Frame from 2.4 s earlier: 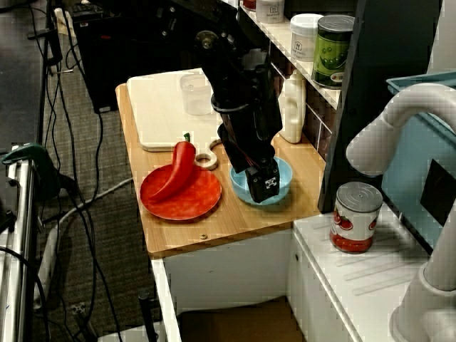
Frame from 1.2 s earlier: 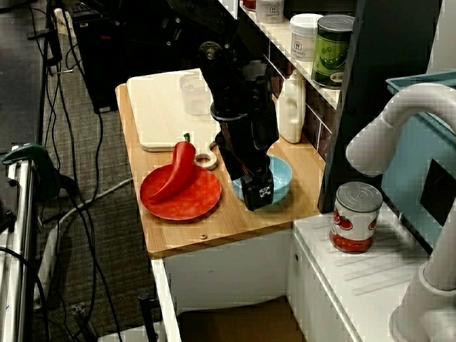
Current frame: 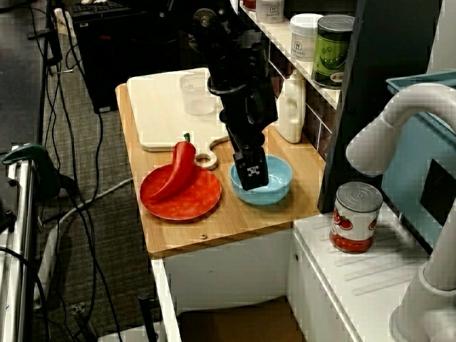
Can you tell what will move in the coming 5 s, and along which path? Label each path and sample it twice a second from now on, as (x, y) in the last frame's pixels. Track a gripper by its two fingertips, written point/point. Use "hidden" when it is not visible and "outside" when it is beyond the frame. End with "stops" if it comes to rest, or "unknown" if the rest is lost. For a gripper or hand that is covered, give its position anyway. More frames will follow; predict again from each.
light blue bowl: (261, 180) (261, 180) (261, 180) (261, 180) (261, 180) (261, 180) (261, 180) (262, 180) (266, 177) (269, 175) (269, 170)
black robot gripper: (256, 187)/(242, 160) (255, 193)/(242, 166) (258, 199)/(245, 171) (264, 203)/(252, 175) (270, 207)/(258, 178) (272, 212)/(261, 183) (271, 219)/(261, 188) (269, 221)/(261, 191) (270, 214)/(264, 192) (271, 206)/(267, 192) (270, 199)/(266, 187)

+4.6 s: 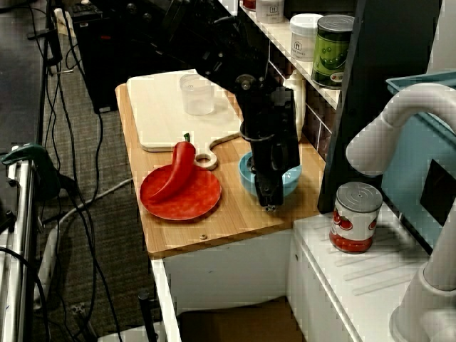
light blue bowl: (270, 175) (268, 167) (264, 157) (256, 144) (247, 125) (239, 111) (232, 100) (226, 88) (222, 78) (223, 74) (227, 73)
black robot gripper: (271, 204)/(267, 192) (269, 196)/(266, 185) (266, 185)/(263, 173) (258, 170)/(254, 159) (249, 149)/(247, 138) (242, 136)/(239, 125) (235, 123)/(231, 112) (230, 111)/(226, 101) (227, 98)/(222, 89) (230, 94)/(226, 84) (236, 91)/(231, 83)

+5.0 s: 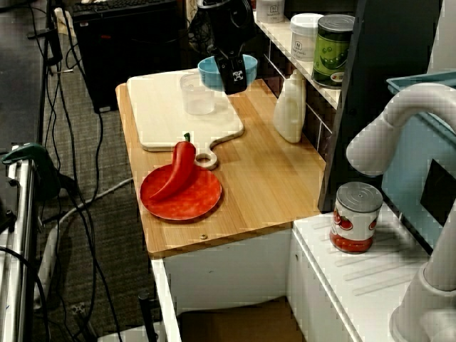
light blue bowl: (227, 73) (224, 75) (217, 80) (205, 79) (194, 78) (189, 85) (187, 91) (189, 95) (190, 99) (191, 107) (192, 117)
black robot gripper: (236, 91)/(231, 83) (232, 94)/(227, 86) (224, 98)/(219, 90) (212, 98)/(207, 89) (200, 97)/(196, 88) (196, 104)/(191, 95) (194, 111)/(190, 102) (196, 115)/(191, 106) (197, 119)/(193, 110) (199, 123)/(193, 111) (200, 128)/(191, 110)

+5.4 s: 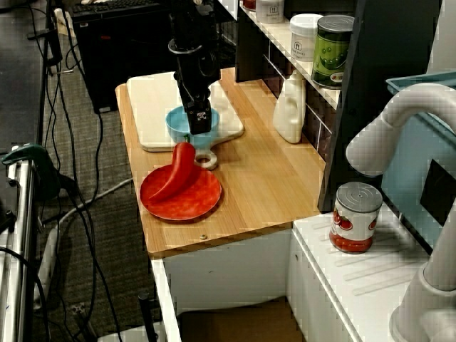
black robot gripper: (201, 132)/(190, 110) (203, 133)/(191, 111) (212, 138)/(199, 116) (220, 128)/(206, 106) (216, 108)/(201, 88) (214, 99)/(199, 80) (216, 98)/(201, 79) (220, 95)/(204, 77) (221, 92)/(205, 74) (219, 91)/(204, 73) (216, 92)/(201, 75)

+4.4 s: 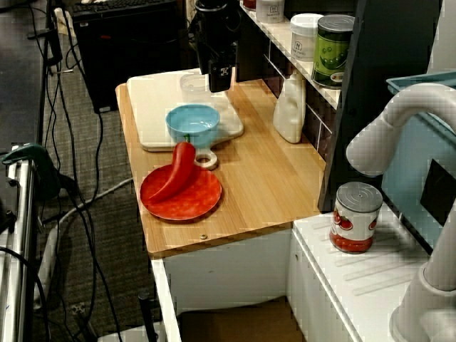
black robot gripper: (220, 90)/(204, 73) (217, 92)/(202, 74) (212, 92)/(198, 75) (206, 90)/(193, 73) (208, 92)/(194, 75) (210, 94)/(195, 77) (214, 96)/(198, 79) (212, 101)/(197, 82) (208, 104)/(193, 85) (211, 103)/(196, 85) (212, 102)/(200, 86)

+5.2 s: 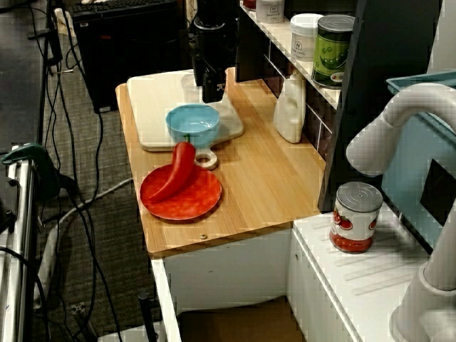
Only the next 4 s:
clear plastic cup: (199, 93) (202, 91) (204, 89) (207, 80) (203, 71) (197, 61) (192, 56) (186, 57) (179, 57)
black robot gripper: (212, 101)/(201, 86) (209, 97)/(203, 88) (210, 93)/(205, 85) (214, 83)/(208, 75) (209, 72)/(204, 64) (203, 61)/(198, 53) (197, 54)/(192, 47) (191, 56)/(186, 49) (184, 56)/(179, 49)

